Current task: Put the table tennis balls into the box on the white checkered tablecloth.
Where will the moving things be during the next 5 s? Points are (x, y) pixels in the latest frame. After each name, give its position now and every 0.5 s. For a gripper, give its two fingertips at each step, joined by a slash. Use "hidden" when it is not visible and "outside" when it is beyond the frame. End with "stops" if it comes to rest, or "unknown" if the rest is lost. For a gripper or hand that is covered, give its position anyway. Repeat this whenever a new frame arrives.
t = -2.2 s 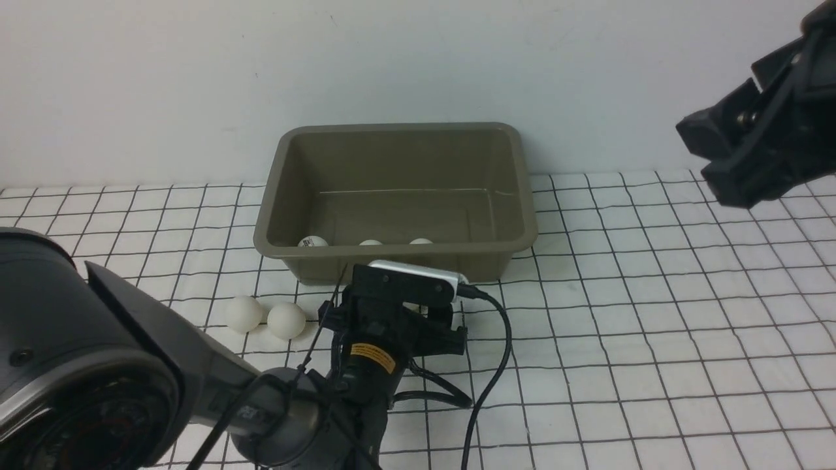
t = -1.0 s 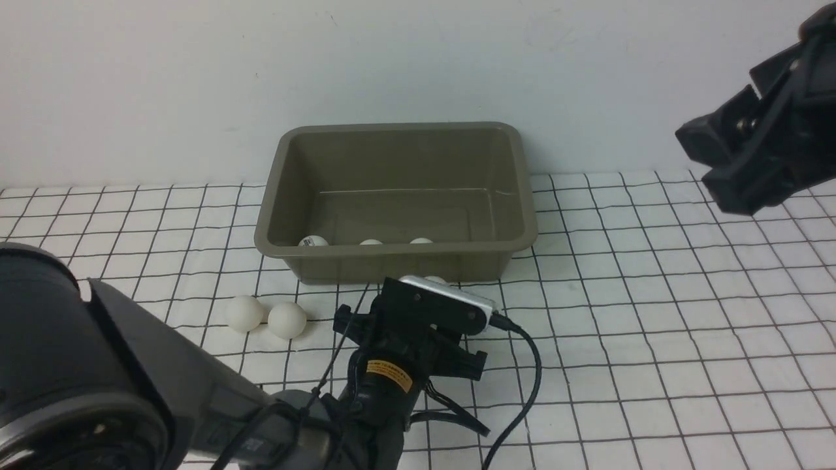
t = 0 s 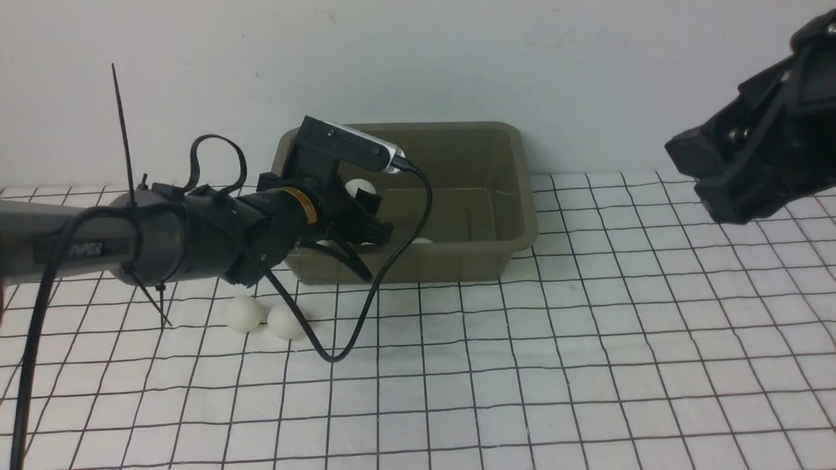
white table tennis ball: (361, 193) (359, 191) (357, 188) (370, 190) (382, 192) (387, 193) hidden (387, 193) (387, 193) (391, 195) (397, 195)
white table tennis ball: (286, 320) hidden hidden hidden hidden hidden (347, 218) (331, 184) (350, 188) (362, 190) (367, 193)
white table tennis ball: (371, 253) (383, 241) (396, 228) (393, 232) (388, 239) (386, 242) (384, 241) (394, 229) (426, 202) (439, 190) (440, 191)
white table tennis ball: (312, 249) hidden hidden hidden hidden hidden hidden (312, 249) hidden (372, 255) (367, 255)
robot's left gripper: (342, 198)/(379, 214) (274, 178)/(320, 200) (289, 292)/(332, 318) (292, 335)/(327, 361) (275, 308)/(308, 331) (289, 322)/(315, 340) (346, 204)/(375, 224) (312, 176)/(350, 199) (182, 167)/(226, 183) (205, 315)/(242, 334) (220, 322)/(256, 340)
robot's right gripper: (686, 150)/(745, 102) (686, 150)/(745, 102) (684, 150)/(743, 103) (673, 160)/(729, 112) (666, 166)/(721, 118) (665, 173)/(720, 125) (661, 170)/(716, 122) (660, 179)/(715, 133) (663, 183)/(717, 136) (653, 195)/(705, 148) (645, 205)/(695, 157)

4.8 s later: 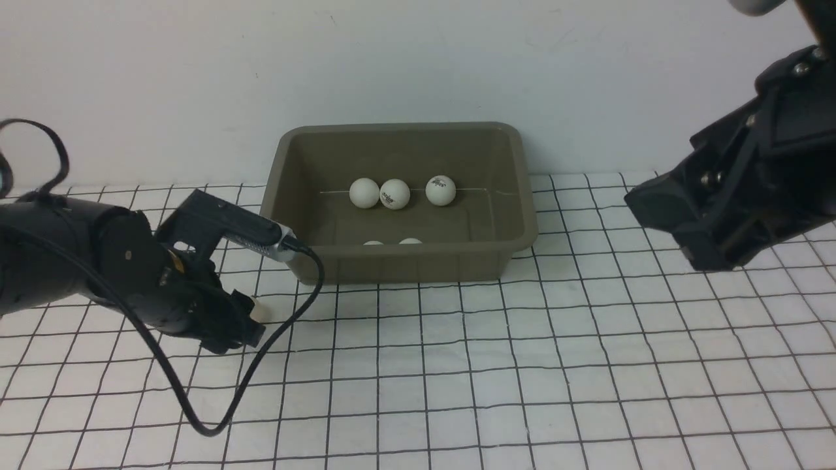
white table tennis ball: (395, 195) (401, 195) (408, 194) stops
white table tennis ball: (243, 313) hidden hidden hidden hidden hidden (369, 212) (384, 226) (396, 237) stops
white table tennis ball: (374, 255) (358, 255) (352, 255) (349, 255) hidden hidden hidden hidden (355, 255) stops
white table tennis ball: (410, 252) (414, 252) (414, 252) (414, 252) (414, 252) (414, 252) (414, 252) (415, 252) (423, 252) (429, 252) (431, 252)
robot's left gripper: (203, 311)/(242, 328) (233, 297)/(268, 314) (237, 306)/(264, 319) (301, 228)/(331, 248) (339, 168)/(366, 186) (320, 123)/(361, 144) (317, 107)/(359, 129) stops
robot's right gripper: (646, 202)/(697, 155) (642, 210)/(692, 162) (643, 211)/(693, 163) (634, 197)/(684, 149) (642, 200)/(692, 152) outside outside outside (805, 407)/outside (797, 461)/outside outside

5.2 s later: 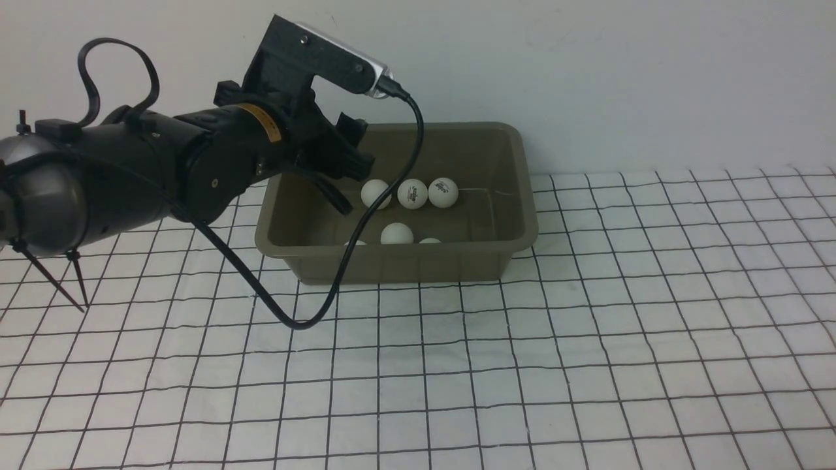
robot's left gripper: (319, 108)/(361, 129) (319, 107)/(362, 128) (321, 99)/(366, 112) (254, 69)/(305, 83) outside outside/(41, 410) outside/(61, 450) outside/(65, 456) outside outside outside

